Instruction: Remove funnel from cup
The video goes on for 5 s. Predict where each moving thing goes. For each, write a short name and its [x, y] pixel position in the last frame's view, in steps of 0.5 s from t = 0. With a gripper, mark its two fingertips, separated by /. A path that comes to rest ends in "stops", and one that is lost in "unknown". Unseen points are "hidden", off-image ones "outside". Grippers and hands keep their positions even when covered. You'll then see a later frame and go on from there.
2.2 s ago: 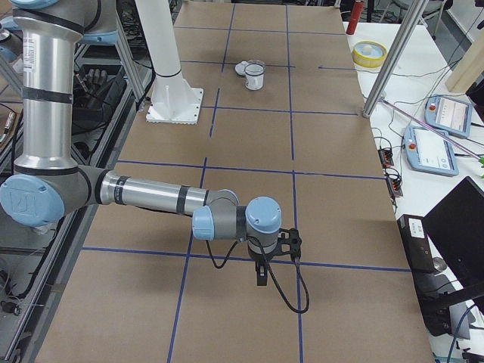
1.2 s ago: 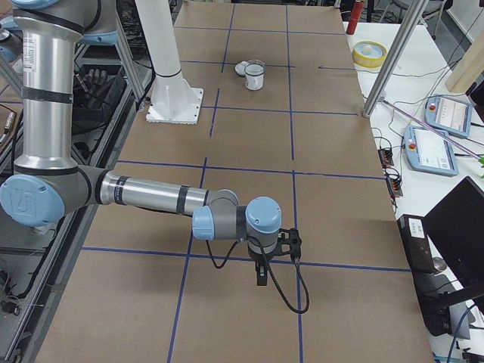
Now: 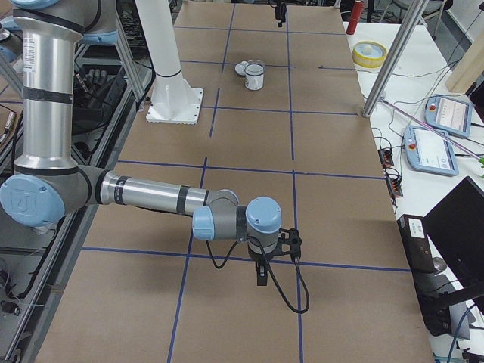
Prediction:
clear glass funnel: [255, 69] [255, 69] [255, 69] [255, 69] [255, 65] [254, 57] [269, 54] [283, 60] [296, 68] [308, 74] [308, 74]
robot's left gripper: [283, 28]/[279, 32] [269, 52]/[268, 58] [257, 66]/[258, 74] [255, 73]/[256, 81] [255, 77]/[255, 78] [254, 64]/[254, 65] [274, 53]/[274, 53] [303, 61]/[303, 61] [313, 69]/[313, 69] [312, 72]/[313, 72] [310, 69]/[316, 67]

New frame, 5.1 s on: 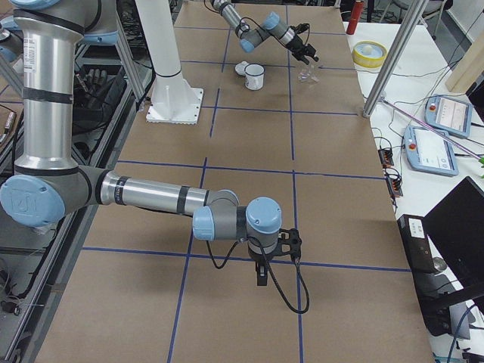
robot's left gripper: [309, 67]/[316, 65] [303, 62]/[312, 59] [288, 40]/[293, 43] [271, 33]/[272, 39] [251, 49]/[250, 57] [246, 60]/[245, 68] [246, 63]/[245, 70] stops

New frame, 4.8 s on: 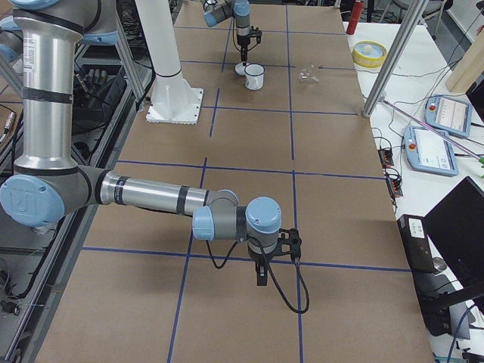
white lid with knob: [244, 69] [244, 69] [244, 69] [244, 63] [245, 58] [249, 55] [254, 55] [254, 60] [253, 66] stops
robot's left gripper: [245, 65]/[244, 69] [245, 65]/[244, 70] [245, 65]/[244, 70] [244, 66]/[244, 70] [245, 63]/[244, 66] [249, 45]/[248, 48] [255, 51]/[255, 54] [254, 61]/[254, 64] [253, 63]/[253, 66] stops

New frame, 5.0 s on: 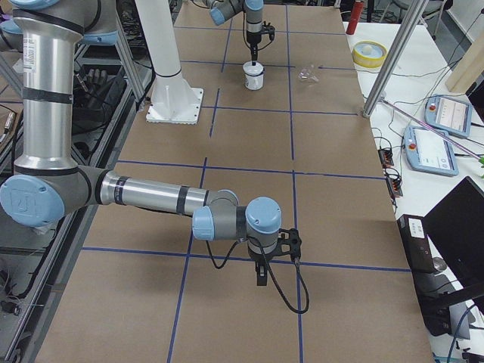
robot's left gripper: [253, 65]/[254, 69] [253, 65]/[254, 69] [253, 65]/[254, 69] [253, 65]/[254, 69] [253, 61]/[254, 70] [258, 52]/[256, 60] [271, 25]/[267, 32] [270, 7]/[267, 13] outside/[263, 3] stops

